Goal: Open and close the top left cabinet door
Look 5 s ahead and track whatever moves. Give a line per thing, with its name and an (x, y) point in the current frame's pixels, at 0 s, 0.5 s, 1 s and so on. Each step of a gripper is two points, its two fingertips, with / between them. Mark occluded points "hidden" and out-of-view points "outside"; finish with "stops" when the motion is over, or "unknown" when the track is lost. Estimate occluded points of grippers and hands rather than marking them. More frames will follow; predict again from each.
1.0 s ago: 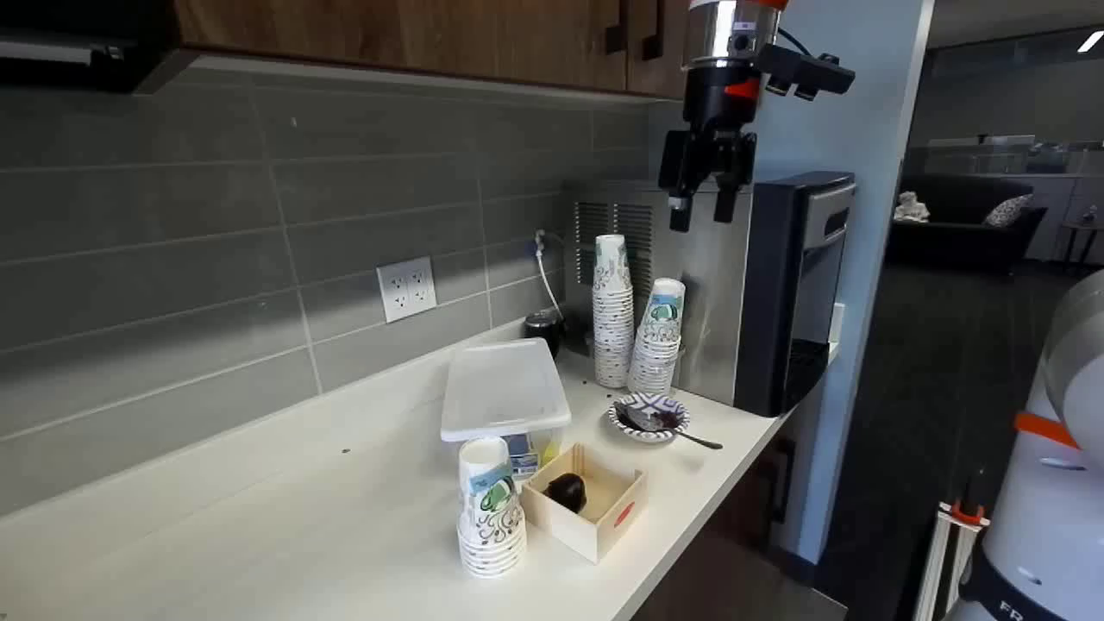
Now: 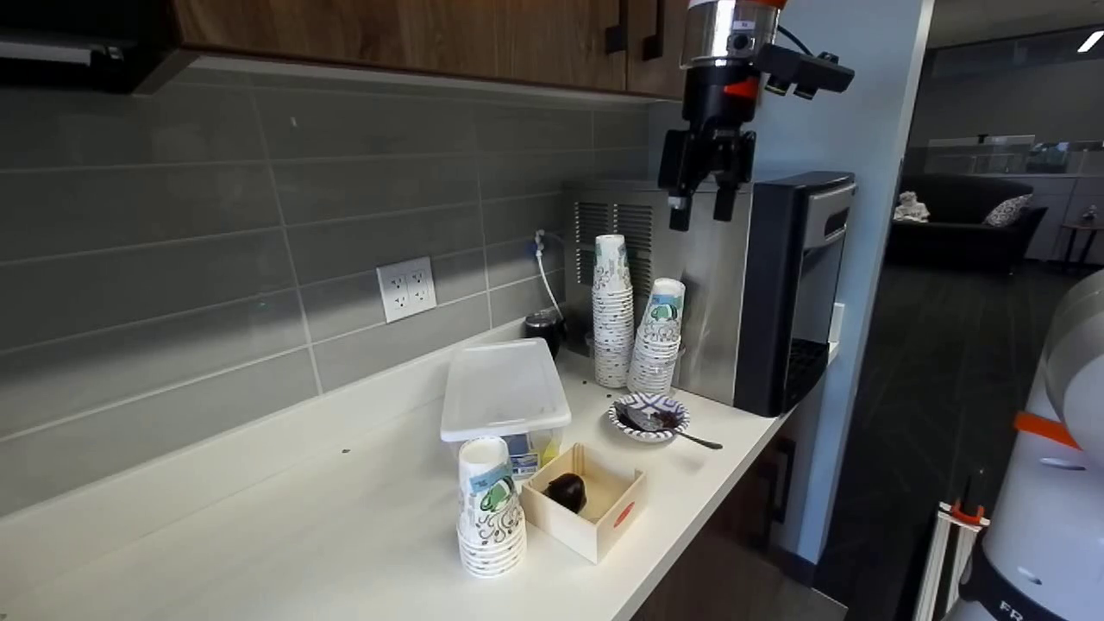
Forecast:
dark wooden cabinet door: (423, 35) (423, 35) (423, 35) (423, 35) (423, 35) (423, 35) (423, 35) (423, 35) (427, 34) (449, 33) (470, 30)
gripper: (721, 222)/(681, 231) (690, 154)/(647, 172) (669, 57)/(619, 79) outside/(615, 19) outside outside outside outside outside outside outside

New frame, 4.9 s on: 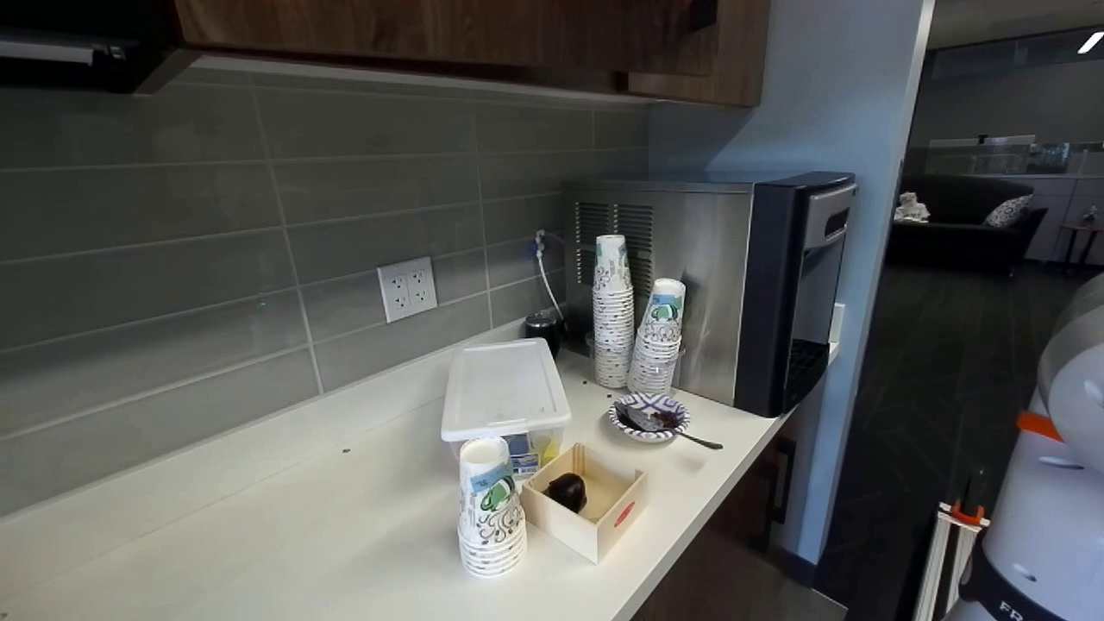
dark wooden cabinet door: (467, 31) (488, 27) (509, 22) (526, 19) (526, 18) (525, 18) (523, 20) (510, 24) (487, 27) (466, 31) (438, 33)

